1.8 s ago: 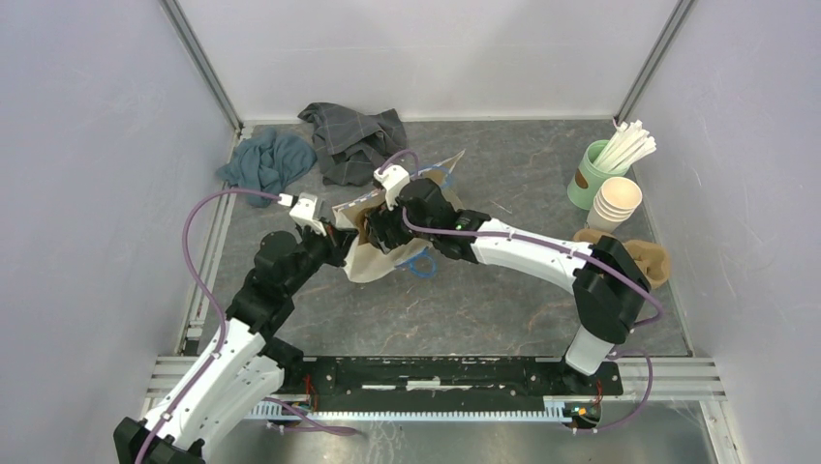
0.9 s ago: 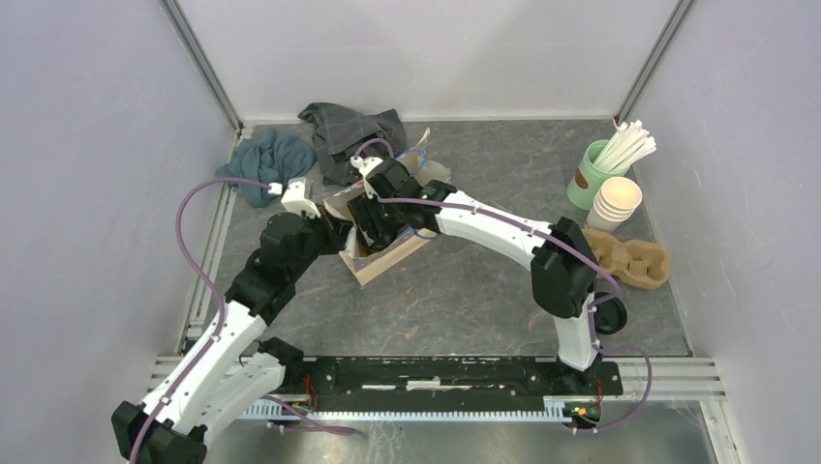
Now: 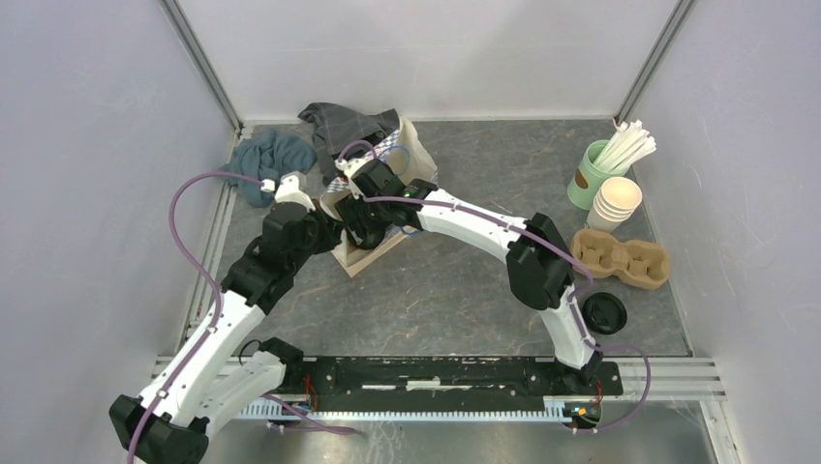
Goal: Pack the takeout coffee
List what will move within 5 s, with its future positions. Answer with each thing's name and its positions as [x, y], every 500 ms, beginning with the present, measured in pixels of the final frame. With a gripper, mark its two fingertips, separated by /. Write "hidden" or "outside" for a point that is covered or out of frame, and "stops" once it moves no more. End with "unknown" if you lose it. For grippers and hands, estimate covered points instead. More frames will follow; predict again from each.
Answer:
patterned paper bag with blue handles: [380, 201] [377, 197] [398, 217] [409, 224] stops
white coffee cup with black lid: [364, 235] [364, 235] [385, 235] [400, 219] [408, 192] [406, 176] [401, 175] [400, 179] [399, 181] [397, 185] [393, 187]
robot's left gripper: [342, 224]/[342, 224] [342, 225]/[342, 225] [359, 236]/[359, 236] [357, 234]/[375, 230] [337, 217]/[365, 213] [345, 162]/[366, 147] [368, 174]/[375, 138] [376, 177]/[382, 144] [369, 193]/[376, 156] [383, 187]/[381, 155] [376, 193]/[369, 164]
robot's right gripper: [355, 236]/[379, 219] [354, 236]/[377, 219] [388, 247]/[412, 230] [393, 228]/[420, 215] [403, 203]/[428, 193] [421, 182]/[435, 171] [422, 185]/[429, 170] [421, 185]/[428, 171] [421, 183]/[428, 169] [416, 186]/[423, 172] [414, 185]/[426, 167]

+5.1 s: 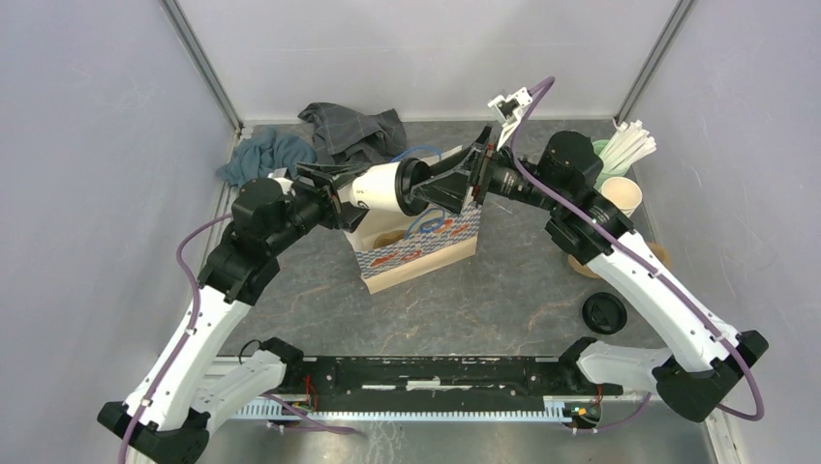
white coffee cup with black lid: [391, 187] [389, 186] [387, 185] [387, 185] [387, 185] [402, 178] [437, 170] [459, 181] [458, 195] [427, 203] hidden
robot's left gripper: [375, 194]/[368, 166] [372, 197]/[365, 168] [372, 195]/[365, 166] [372, 194]/[365, 166] [371, 195]/[365, 166] [370, 204]/[365, 164] [312, 214]/[329, 181] [334, 233]/[351, 220] [371, 217]/[371, 217] [366, 208]/[366, 208] [363, 215]/[363, 215]
robot's right gripper: [413, 187]/[428, 168] [406, 182]/[429, 163] [401, 190]/[427, 171] [397, 188]/[423, 171] [396, 187]/[421, 172] [399, 184]/[423, 172] [456, 168]/[490, 147] [466, 200]/[492, 159] [467, 218]/[486, 173] [438, 221]/[452, 178] [417, 245]/[428, 201]

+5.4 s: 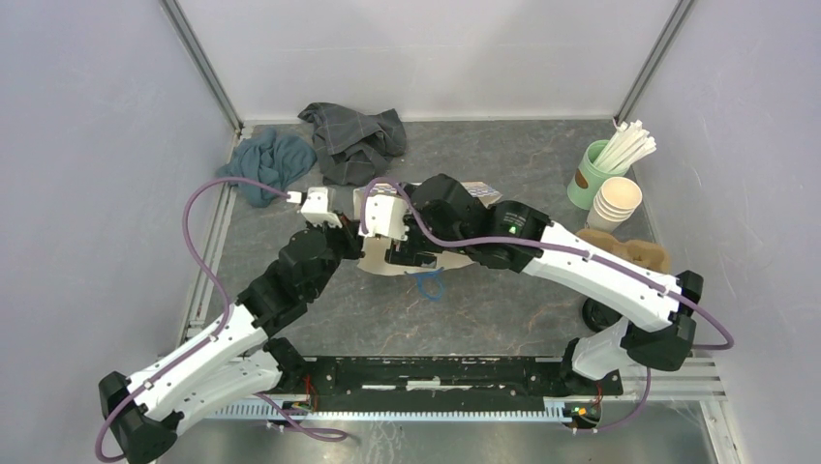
patterned paper bag with blue handles: [425, 229] [425, 232] [425, 235] [425, 236] [426, 235] [426, 235] [427, 235] [423, 233] [415, 226] [404, 216] [402, 217]
robot's left gripper: [364, 219]/[364, 219] [364, 223]/[364, 223] [363, 232]/[363, 232] [363, 235]/[363, 235] [364, 235]/[364, 235] [366, 236]/[366, 236] [369, 234]/[369, 234] [365, 232]/[365, 232] [346, 233]/[350, 233] [308, 214]/[327, 211] [303, 208]/[324, 204]
robot's right gripper: [407, 246]/[414, 205] [408, 256]/[408, 219] [411, 252]/[411, 218] [413, 247]/[415, 213] [410, 246]/[412, 213] [412, 245]/[413, 213] [412, 246]/[414, 214] [408, 256]/[408, 222] [399, 260]/[400, 226] [385, 254]/[387, 222] [379, 250]/[381, 218]

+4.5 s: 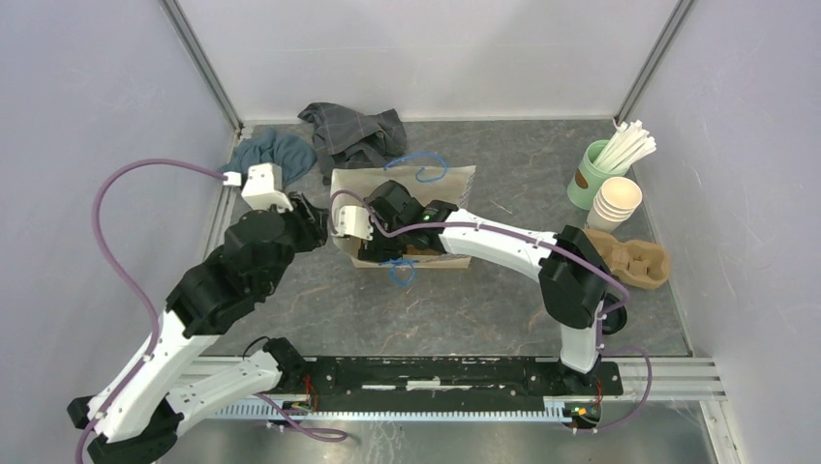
robot's left gripper: [308, 212]/[326, 209] [304, 208]/[324, 204] [305, 210]/[327, 206] [312, 212]/[334, 209] [313, 214]/[336, 211] [317, 217]/[342, 214] [306, 210]/[341, 206] [306, 207]/[343, 205] stops
robot's right gripper: [384, 254]/[386, 222] [379, 250]/[382, 218] [385, 260]/[390, 225] [385, 255]/[393, 218] [383, 237]/[394, 199] [427, 157]/[459, 124] [608, 119]/[643, 123] [642, 139]/[655, 144] [641, 142]/[654, 147] stops

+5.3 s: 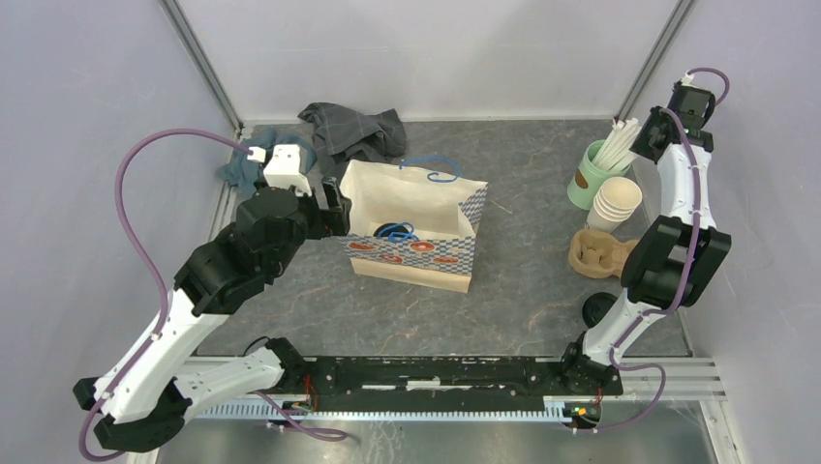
robot's right gripper: [638, 148]/[646, 152] [640, 149]/[644, 151] [649, 142]/[650, 143] [643, 140]/[655, 146] [641, 147]/[649, 152] [642, 148]/[646, 151] [639, 152]/[644, 154] [642, 151]/[644, 152] [653, 134]/[654, 135] [649, 136]/[657, 140] [646, 140]/[653, 144]

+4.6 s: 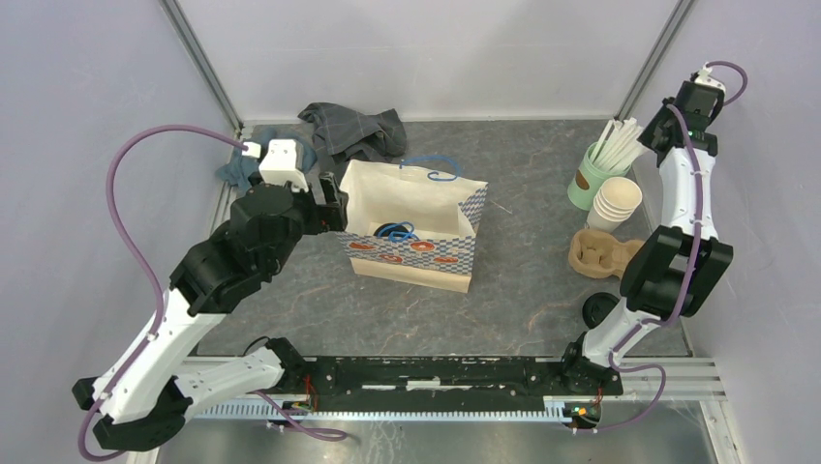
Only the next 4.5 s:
white wrapped straw: [622, 158] [621, 158] [619, 159] [620, 158] [626, 137] [512, 98] [403, 140] [389, 200] hidden [381, 226]
robot's left gripper: [302, 193]/[344, 194] [305, 193]/[347, 194] [306, 193]/[348, 194] [305, 192]/[348, 193] [302, 187]/[345, 189] [294, 188]/[335, 185] [287, 200]/[324, 191] [290, 203]/[325, 192] [293, 203]/[329, 192] [308, 171]/[348, 163]
robot's right gripper: [649, 137]/[656, 140] [646, 140]/[652, 144] [644, 143]/[649, 146] [645, 144]/[645, 145] [669, 110]/[669, 110] [514, 35]/[514, 35] [393, 116]/[393, 116] [391, 179]/[391, 179] [383, 202]/[393, 181] [468, 170]/[514, 136]

